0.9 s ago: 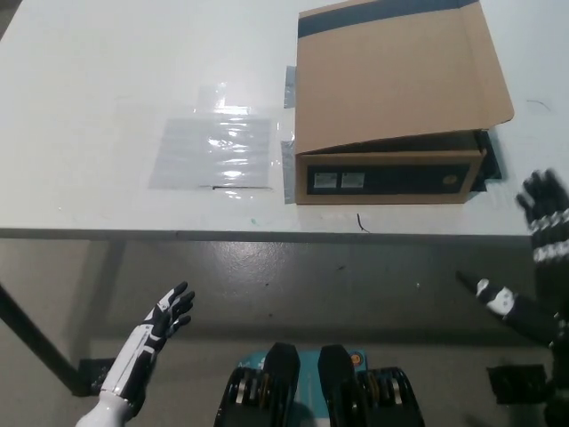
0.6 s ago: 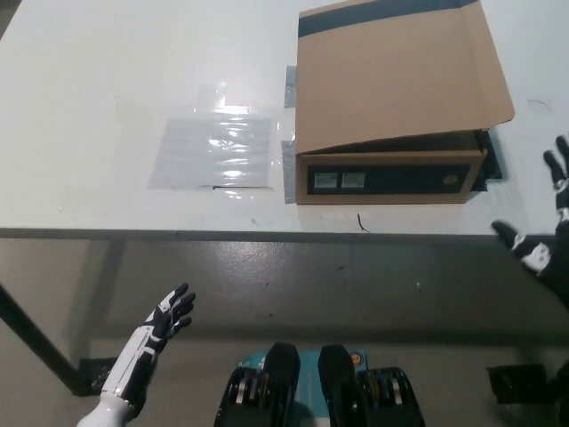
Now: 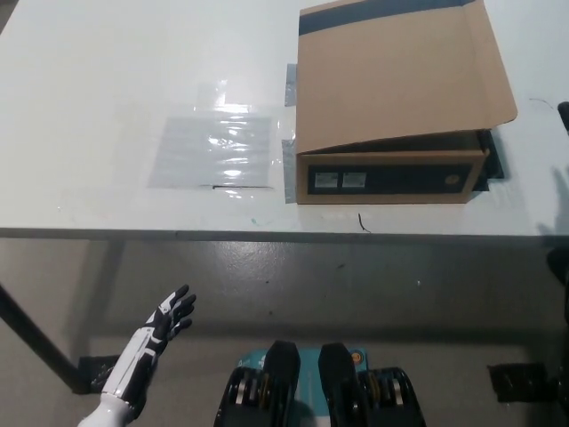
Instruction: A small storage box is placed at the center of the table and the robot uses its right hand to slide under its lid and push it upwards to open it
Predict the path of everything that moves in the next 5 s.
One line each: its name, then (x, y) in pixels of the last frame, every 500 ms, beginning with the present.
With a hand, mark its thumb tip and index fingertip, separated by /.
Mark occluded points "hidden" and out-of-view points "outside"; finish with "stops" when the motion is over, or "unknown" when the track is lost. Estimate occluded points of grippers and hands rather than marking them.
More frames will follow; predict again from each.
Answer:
brown cardboard box lid: (398, 73) (398, 73) (397, 76) (397, 72) (397, 72) (397, 73) (397, 73) (395, 61) (395, 52) (394, 50) (352, 43)
right robot hand: (562, 105)/(567, 71) (537, 98)/(567, 64) (521, 95)/(565, 63) (525, 92)/(567, 61) (536, 88)/(567, 59) (534, 91)/(564, 64) (507, 100)/(545, 74) (505, 77)/(547, 40) (497, 66)/(538, 25) (466, 66)/(502, 35) (388, 38)/(431, 12)

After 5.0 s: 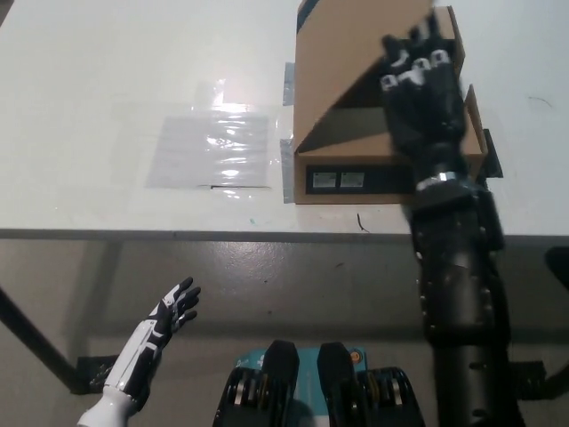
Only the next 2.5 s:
brown cardboard box lid: (352, 43) (213, 46) (212, 80) (204, 77) (196, 60) (197, 64)
left robot hand: (162, 302)/(192, 278) (164, 301)/(194, 277) (166, 294)/(197, 271) stops
right robot hand: (388, 38)/(431, 12) (194, 85)/(238, 20) (178, 132)/(216, 65) (170, 126)/(207, 48) outside (490, 25)/(565, 0)

